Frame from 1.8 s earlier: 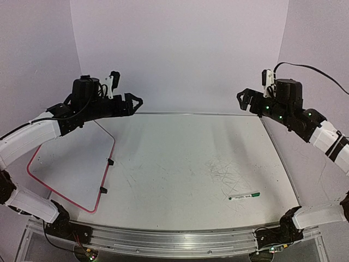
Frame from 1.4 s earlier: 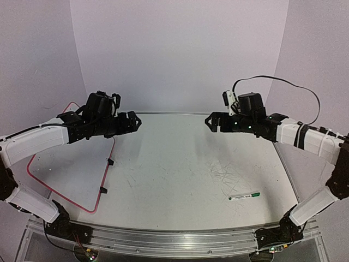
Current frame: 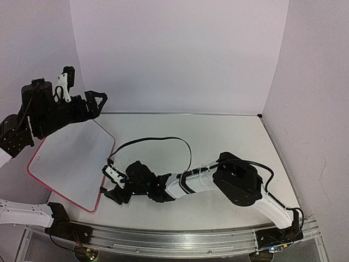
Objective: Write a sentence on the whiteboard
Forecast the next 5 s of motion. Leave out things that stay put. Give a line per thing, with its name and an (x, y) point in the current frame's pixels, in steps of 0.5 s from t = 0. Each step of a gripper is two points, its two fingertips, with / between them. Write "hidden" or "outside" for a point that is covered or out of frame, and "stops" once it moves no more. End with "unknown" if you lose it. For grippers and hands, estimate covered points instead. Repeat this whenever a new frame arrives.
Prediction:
pink-framed whiteboard: (75, 157) (75, 157) (75, 157) (96, 153) (127, 147) (160, 141) (186, 139) (189, 144) stops
robot's left gripper: (85, 102)/(106, 98) (85, 105)/(105, 101) (83, 106)/(103, 102) (85, 107)/(107, 103) (94, 107)/(116, 103) (102, 107)/(124, 105) (107, 130)/(129, 129) (107, 124)/(128, 121) (111, 126)/(132, 122) (125, 167)/(139, 165) (142, 163)/(148, 162)
robot's right gripper: (105, 195)/(112, 183) (104, 194)/(109, 185) (103, 193)/(105, 188) (105, 194)/(106, 191) (133, 194)/(135, 192) (169, 183)/(171, 182) (180, 183)/(182, 183) (179, 192)/(184, 191) (175, 189)/(194, 183) (201, 165)/(218, 163) (208, 154)/(224, 153)

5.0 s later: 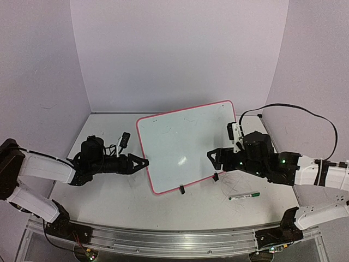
pink-framed whiteboard: (190, 145) (190, 145) (189, 145) (187, 147) (183, 148) stops
robot's left gripper: (142, 163)/(148, 162) (148, 160)/(149, 161) (146, 160)/(146, 160) (140, 161)/(140, 161) (138, 161)/(139, 161) (136, 162)/(137, 163) (134, 163)/(135, 163) (135, 163)/(137, 164) (125, 158)/(133, 158) (108, 148)/(120, 140) (106, 143)/(120, 134)
robot's right gripper: (208, 154)/(224, 153) (210, 150)/(226, 148) (210, 150)/(226, 148) (209, 150)/(225, 148) (206, 175)/(218, 171) (207, 182)/(212, 180) (210, 180)/(212, 180) (211, 181)/(214, 180) (209, 178)/(223, 175) (211, 166)/(233, 162) (219, 170)/(240, 172)

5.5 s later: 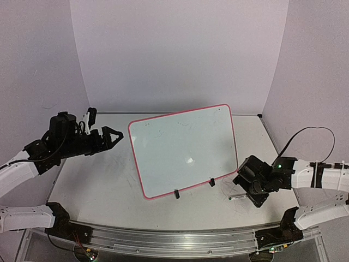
white marker pen: (243, 196) (243, 196) (242, 195) (242, 196) (213, 175) (182, 151) (171, 147) (170, 145) (167, 134) (167, 120) (170, 109)
green marker cap: hidden hidden hidden hidden hidden (167, 134) (160, 134) (158, 132) (151, 123) (148, 111) (150, 102)
robot's left gripper: (107, 141)/(122, 135) (93, 123)/(110, 118) (90, 112)/(108, 108) (89, 104)/(107, 101) (103, 99)/(117, 93) (146, 124)/(159, 118) (153, 129)/(163, 125) (158, 132)/(163, 130) (155, 124)/(156, 123) (146, 95)/(146, 94) (149, 91)/(149, 90)
robot's right gripper: (237, 182)/(252, 198) (241, 187)/(252, 199) (242, 192)/(246, 196) (243, 194)/(244, 195) (244, 159)/(245, 159) (181, 143)/(182, 142) (166, 143)/(167, 141) (166, 142)/(167, 141) (164, 141)/(182, 128) (194, 108)/(212, 108) (184, 98)/(189, 103)

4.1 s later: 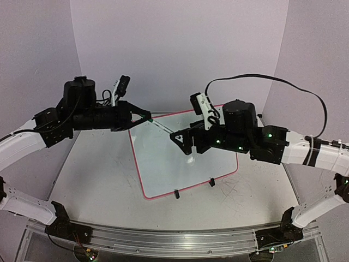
white marker pen: (165, 129) (168, 118) (170, 107) (172, 99) stops
green marker cap: (147, 118) (149, 109) (150, 100) (151, 94) stops
robot's left gripper: (149, 116)/(150, 116) (147, 96)/(148, 95) (149, 90)/(149, 90) (152, 92)/(152, 92) stops
robot's right gripper: (171, 136)/(191, 126) (191, 109)/(208, 109) (183, 95)/(185, 100) (173, 98)/(173, 101) (172, 95)/(171, 97) (169, 94)/(168, 96) (167, 96)/(167, 97) stops

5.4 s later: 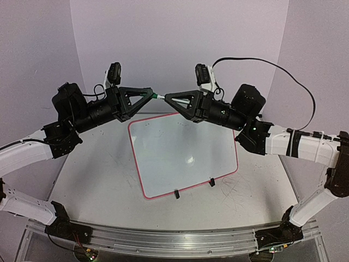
white marker pen: (171, 99) (203, 97) (238, 95) (256, 93) (259, 95) (255, 98) (257, 101) (263, 103) (268, 104) (265, 105) (245, 101)
green marker cap: (152, 95) hidden hidden hidden (120, 172) (118, 173) (121, 172) stops
robot's left gripper: (152, 93)/(152, 92) (114, 80)/(114, 79) (109, 136)/(110, 135) (114, 165)/(116, 165) (118, 172)/(120, 172) (112, 175)/(118, 171) (101, 168)/(115, 160) (94, 149)/(106, 139) (108, 145)/(118, 137) (113, 143)/(122, 137) (114, 145)/(120, 139)
robot's right gripper: (166, 98)/(166, 98) (232, 94)/(232, 94) (249, 94)/(250, 94) (255, 90)/(257, 90) (256, 93)/(258, 93) (252, 96)/(253, 97) (253, 99)/(254, 99) (261, 102)/(262, 102) (272, 103)/(273, 103) (265, 103)/(267, 104) (243, 98)/(244, 98)

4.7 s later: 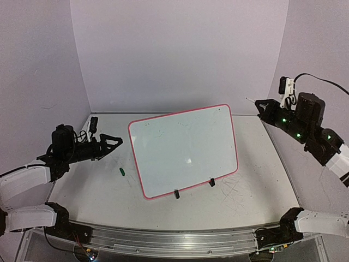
white marker pen: (258, 104) (233, 99) (197, 112) (195, 110) (192, 112) (189, 114) (189, 114) (187, 115) (188, 116) (190, 114) (191, 113)
robot's left gripper: (114, 146)/(121, 140) (115, 146)/(120, 140) (123, 149)/(128, 144) (128, 145)/(133, 141) (132, 142)/(134, 140) (135, 143)/(136, 143) (137, 145)/(137, 145) stops
robot's right gripper: (257, 103)/(258, 103) (232, 97)/(233, 97) (193, 112)/(194, 111) (193, 109)/(194, 108) (190, 111)/(191, 110) (187, 114)/(188, 113) (187, 113)/(188, 113) (185, 115)/(186, 114) (187, 115)/(188, 114) (188, 114)/(189, 113) (192, 111)/(193, 110)

